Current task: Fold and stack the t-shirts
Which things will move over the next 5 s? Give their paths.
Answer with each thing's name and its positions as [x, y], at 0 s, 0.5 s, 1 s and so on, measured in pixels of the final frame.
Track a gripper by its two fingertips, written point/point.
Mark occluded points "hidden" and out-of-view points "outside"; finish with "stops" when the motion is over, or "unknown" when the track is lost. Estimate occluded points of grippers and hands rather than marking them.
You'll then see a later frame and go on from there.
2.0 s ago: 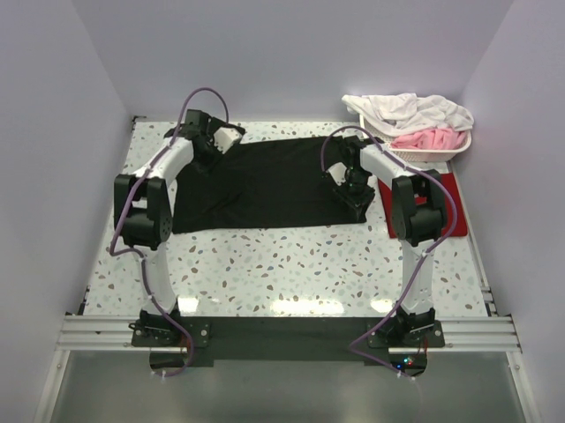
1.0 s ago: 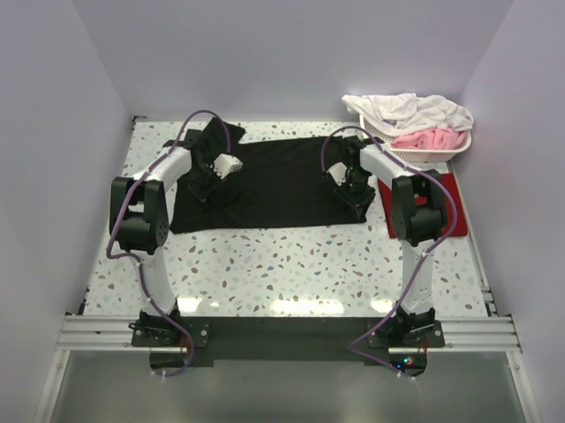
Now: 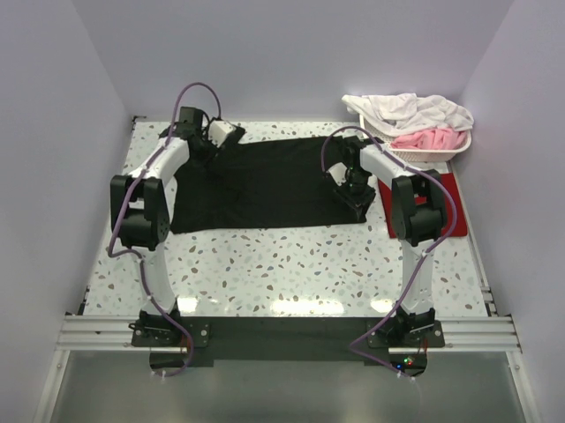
black t-shirt: [264, 182] [264, 182] [263, 187] [256, 213] [256, 214] [258, 217] [259, 224] stops
robot's left gripper: [201, 161]/[208, 167] [193, 198]/[200, 203] [187, 220]/[193, 224] [178, 257]/[184, 262] [179, 229]/[188, 236] [172, 248]/[182, 254] [173, 234]/[182, 241] [186, 157]/[198, 163] [188, 157]/[201, 161] [195, 157]/[208, 163] [200, 158]/[211, 162]
robot's right gripper: [357, 219]/[364, 213] [354, 213]/[361, 206] [360, 227]/[365, 222] [366, 265]/[369, 258] [351, 229]/[354, 223] [360, 246]/[363, 241] [356, 265]/[359, 259] [345, 187]/[351, 181] [344, 178]/[350, 172] [346, 178]/[347, 177] [346, 178]/[346, 178]

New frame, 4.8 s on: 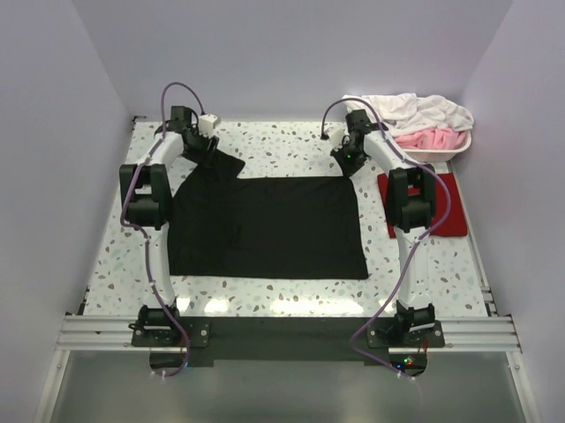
black t-shirt: [260, 224] [260, 224] [260, 224] [260, 224] [260, 224] [261, 224] [262, 226] [264, 235] [265, 241] stops
robot's left gripper: [202, 160]/[214, 165] [202, 157]/[210, 160] [202, 159]/[211, 162] [195, 162]/[205, 164] [201, 167]/[203, 167] [199, 164]/[199, 164] [192, 165]/[192, 165] [186, 184]/[186, 184] [186, 216]/[186, 216] [186, 225]/[186, 225] [185, 225]/[185, 225]
robot's right gripper: [346, 177]/[346, 177] [346, 178]/[346, 178] [346, 177]/[346, 177] [346, 178]/[346, 178] [346, 178]/[346, 178] [351, 178]/[351, 178] [356, 179]/[356, 179] [362, 196]/[362, 196] [363, 216]/[363, 216] [360, 223]/[360, 223] [361, 222]/[361, 222]

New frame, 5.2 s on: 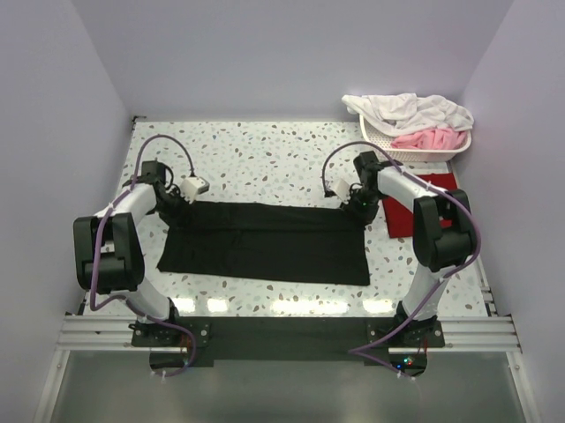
robot's left gripper: [185, 226]/[186, 226] [182, 200]/[188, 207] [187, 205]/[195, 210] [193, 208]/[193, 208] [190, 239]/[190, 240] [193, 217]/[196, 223] [208, 220]/[211, 224] [211, 223]/[213, 227] [212, 223]/[216, 229] [213, 227]/[215, 230] [219, 233]/[219, 233]

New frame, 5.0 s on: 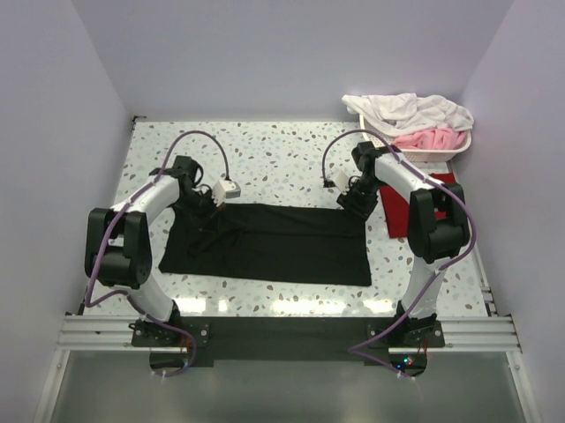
black t-shirt: [265, 242] [265, 242] [265, 242] [265, 242] [265, 242] [265, 242] [265, 242] [265, 242] [265, 232] [267, 212] [270, 217]
robot's left gripper: [219, 231]/[219, 231] [209, 227]/[213, 230] [215, 232]/[215, 232] [226, 247]/[227, 249] [209, 218]/[212, 221] [188, 213]/[192, 215] [185, 213]/[189, 215] [194, 226]/[198, 229] [201, 190]/[205, 193] [212, 146]/[221, 151] [207, 180]/[219, 186]
robot's right gripper: [358, 226]/[360, 221] [358, 227]/[361, 222] [358, 228]/[361, 223] [358, 228]/[361, 223] [356, 221]/[359, 216] [358, 226]/[361, 222] [356, 225]/[361, 219] [352, 224]/[355, 219] [349, 241]/[352, 235] [336, 237]/[338, 232] [340, 251]/[341, 247]

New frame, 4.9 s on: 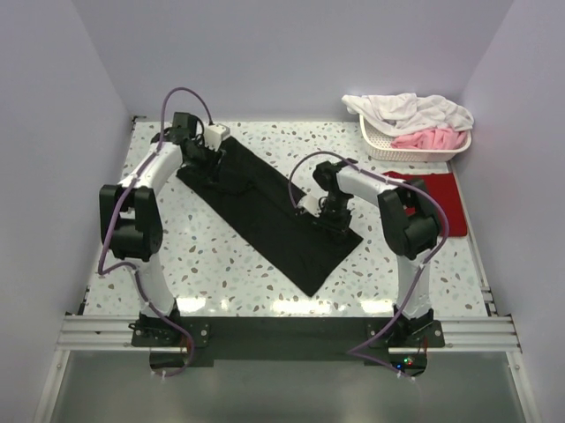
black t-shirt: [269, 215] [273, 223] [268, 206] [265, 197] [265, 197] [265, 197] [265, 197] [264, 197] [264, 198] [263, 206] [263, 206]
robot's left gripper: [208, 175]/[219, 181] [211, 193]/[220, 197] [223, 149]/[231, 155] [227, 126]/[240, 136] [204, 151]/[217, 158] [201, 198]/[211, 207] [203, 223]/[211, 237] [207, 230]/[213, 245] [212, 247]/[215, 262] [221, 268]/[218, 284] [226, 281]/[219, 296]
robot's right gripper: [339, 245]/[341, 241] [331, 267]/[332, 261] [333, 252]/[335, 246] [316, 252]/[317, 247] [311, 261]/[313, 257] [307, 272]/[307, 268] [297, 263]/[297, 259] [298, 251]/[298, 247] [297, 262]/[297, 259] [305, 284]/[303, 271] [312, 298]/[307, 284]

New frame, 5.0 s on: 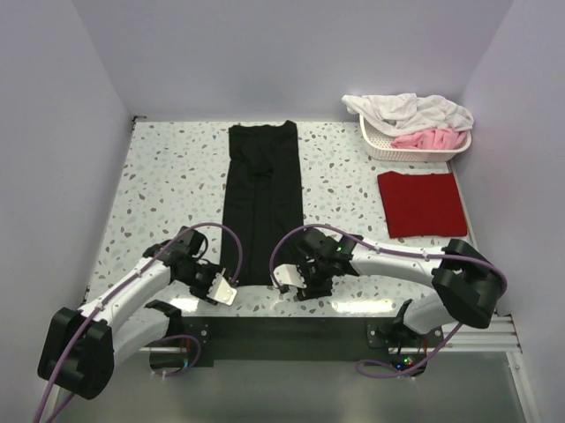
black t-shirt: [263, 206] [263, 206] [263, 206] [263, 206] [263, 203] [263, 189] [263, 181] [263, 176] stops
robot's left gripper: [226, 281]/[220, 296] [230, 281]/[225, 293] [230, 280]/[225, 293] [231, 282]/[231, 282] [233, 265]/[233, 265] [243, 222]/[243, 222] [240, 188]/[240, 188] [237, 175]/[237, 175] [236, 173]/[236, 173] [235, 168]/[235, 170] [217, 168]/[220, 177]
robot's right gripper: [311, 298]/[306, 284] [308, 291]/[303, 278] [305, 292]/[299, 279] [294, 279]/[294, 279] [292, 268]/[292, 268] [290, 219]/[290, 219] [288, 191]/[288, 191] [289, 180]/[289, 180] [291, 175]/[291, 175] [291, 175]/[291, 173] [302, 182]/[303, 171]

